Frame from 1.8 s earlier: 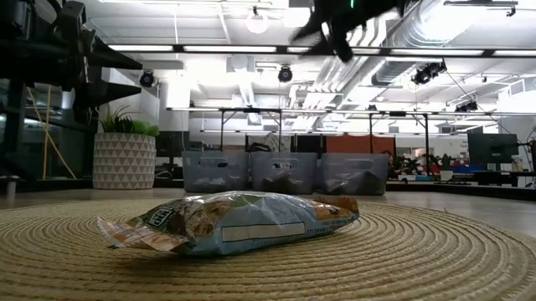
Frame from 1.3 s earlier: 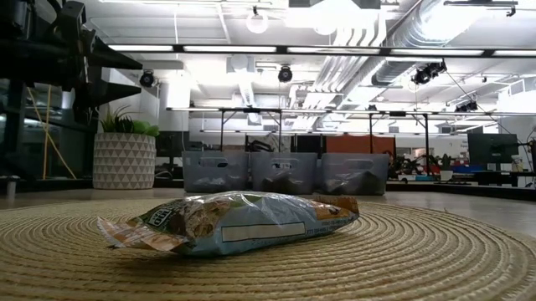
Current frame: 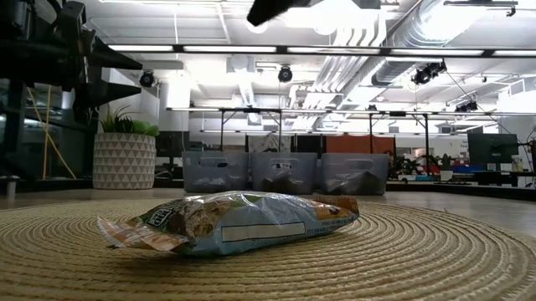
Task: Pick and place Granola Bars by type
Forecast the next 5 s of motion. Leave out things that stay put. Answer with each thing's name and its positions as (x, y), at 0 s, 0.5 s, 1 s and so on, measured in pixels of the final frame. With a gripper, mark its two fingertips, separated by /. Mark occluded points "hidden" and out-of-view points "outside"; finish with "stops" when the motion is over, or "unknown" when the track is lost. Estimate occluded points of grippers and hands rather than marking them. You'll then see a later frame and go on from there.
robot's right gripper: outside/(253, 16) (330, 48)/(280, 61) (306, 168)/(249, 159) (294, 197)/(239, 183) (288, 248)/(233, 225) (278, 255)/(239, 238) (246, 237)/(227, 227) outside outside outside (335, 11)/(338, 13)

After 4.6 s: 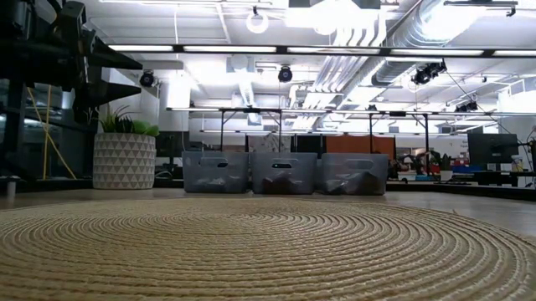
light blue wrapped granola bar: hidden hidden (351, 131) (342, 139) (341, 155) (345, 170) (343, 177) stops
robot's right gripper: outside (344, 33)/(346, 34) (345, 110)/(348, 111) (325, 140)/(328, 141) (329, 152)/(333, 153) (337, 165)/(344, 165) (324, 152)/(339, 155) (327, 91)/(333, 97) (363, 41)/(363, 41) (396, 22)/(396, 22) (403, 66)/(403, 66)

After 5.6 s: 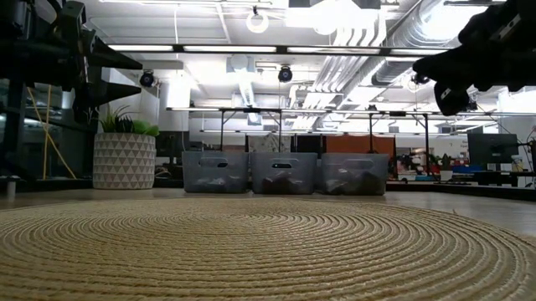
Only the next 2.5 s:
robot's right gripper: (413, 66)/(413, 66) (421, 70)/(421, 70) (427, 76)/(427, 76) stops

